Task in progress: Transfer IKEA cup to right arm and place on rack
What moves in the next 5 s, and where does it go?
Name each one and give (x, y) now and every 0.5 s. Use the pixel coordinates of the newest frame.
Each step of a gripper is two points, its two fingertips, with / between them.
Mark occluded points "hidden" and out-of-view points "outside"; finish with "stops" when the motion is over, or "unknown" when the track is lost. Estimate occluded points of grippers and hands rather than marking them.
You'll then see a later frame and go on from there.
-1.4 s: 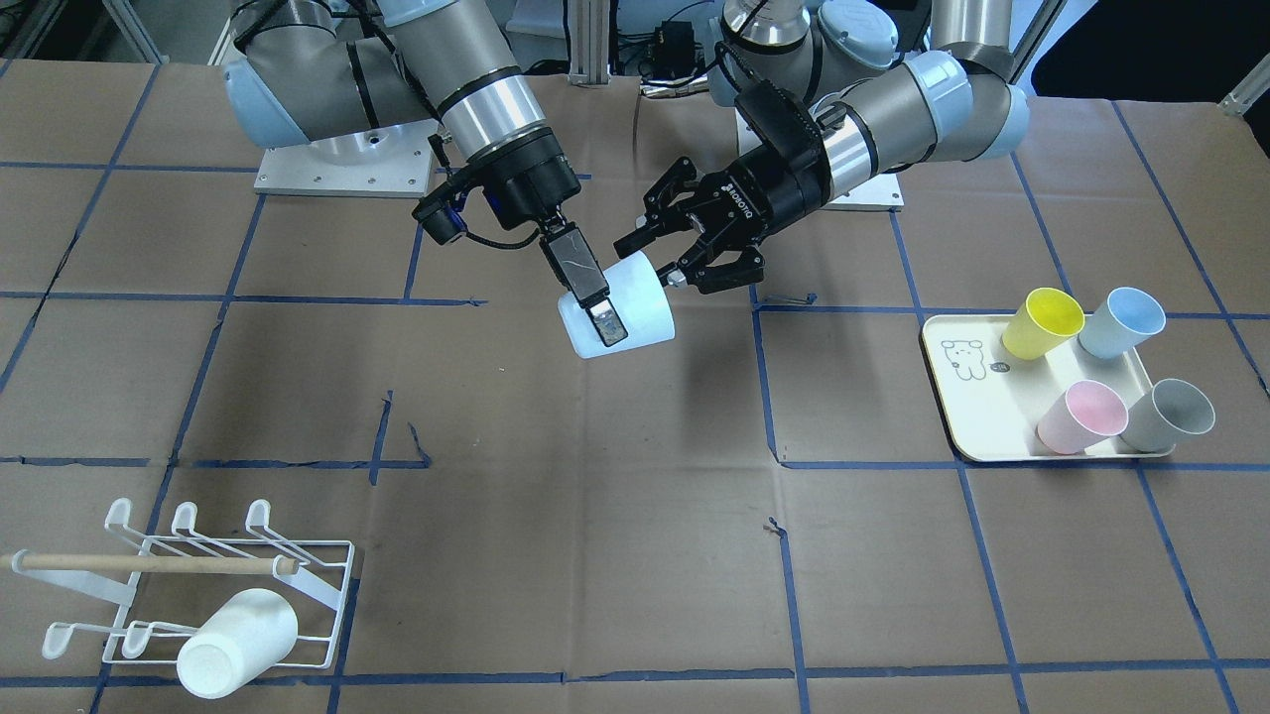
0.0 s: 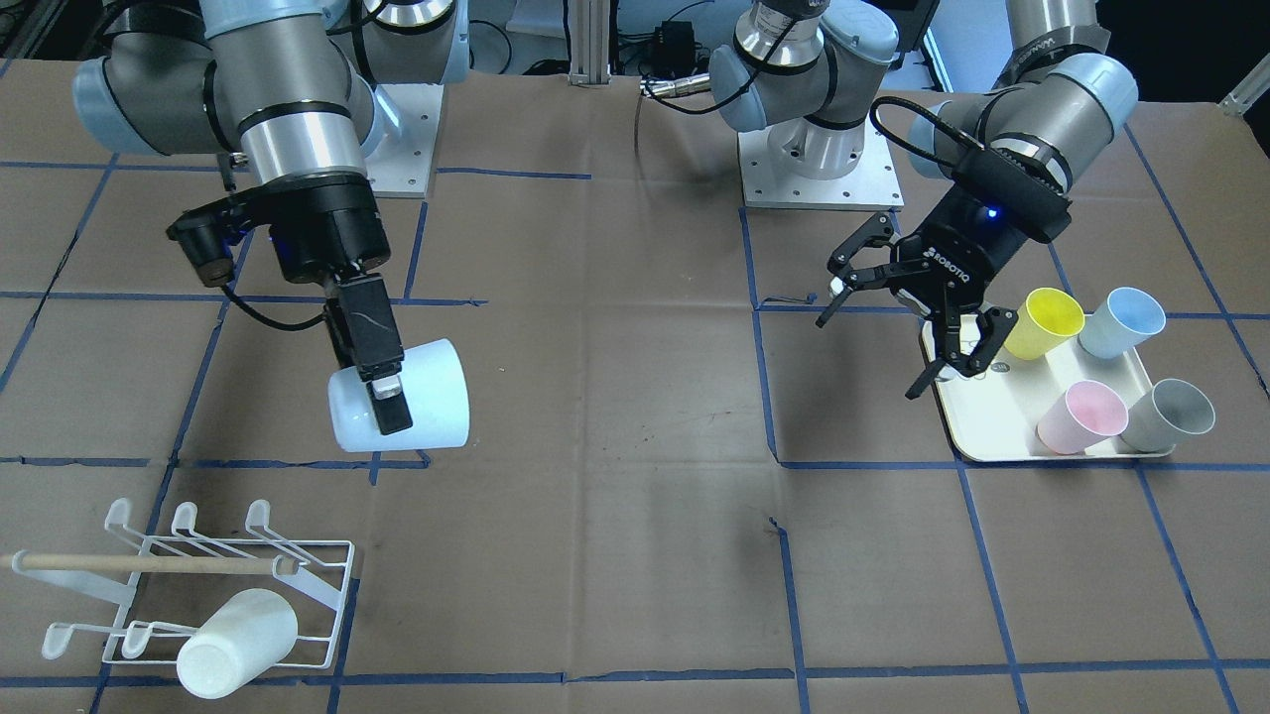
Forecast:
pale blue cup: (399, 397) (240, 447) (141, 499) (85, 552) (30, 606) (9, 639) (29, 645) (52, 646) (76, 648) (89, 648) (92, 647)
robot's left gripper: (902, 391)/(820, 325) (953, 446)/(860, 396) (959, 447)/(863, 418) (953, 387)/(860, 374) (940, 301)/(848, 290) (933, 286)/(843, 278) (932, 285)/(842, 284) (917, 286)/(826, 285) (909, 292)/(819, 291) stops
robot's right gripper: (404, 426)/(392, 426) (263, 471)/(217, 474) (113, 541)/(36, 540) outside outside outside (15, 671)/outside (52, 666)/outside (75, 665)/outside (80, 659)/outside (36, 645)/outside

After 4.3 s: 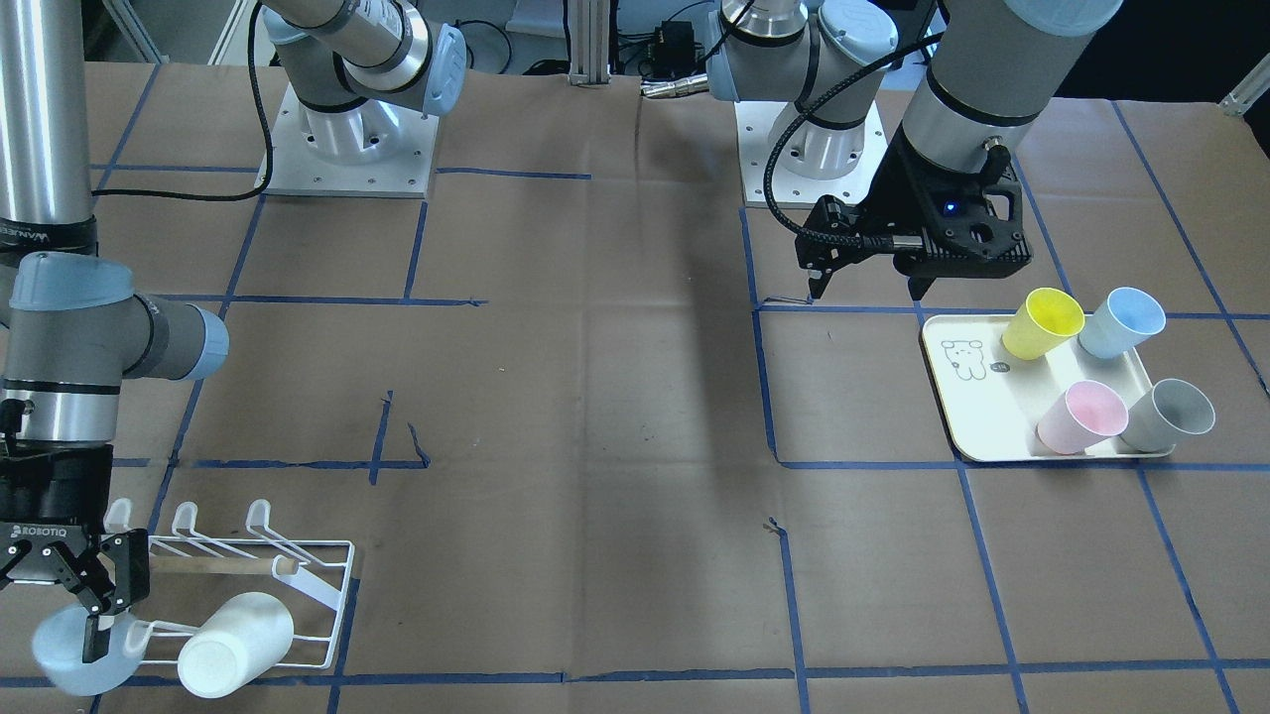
robot's right gripper: (87, 659)/outside (58, 658)/outside (49, 615)/outside (178, 524)/(64, 531) (316, 407)/(222, 417) (342, 279)/(254, 285) (351, 226)/(258, 224) (376, 218)/(282, 216) (377, 220)/(283, 218) (376, 225)/(282, 224) (368, 230)/(273, 227)

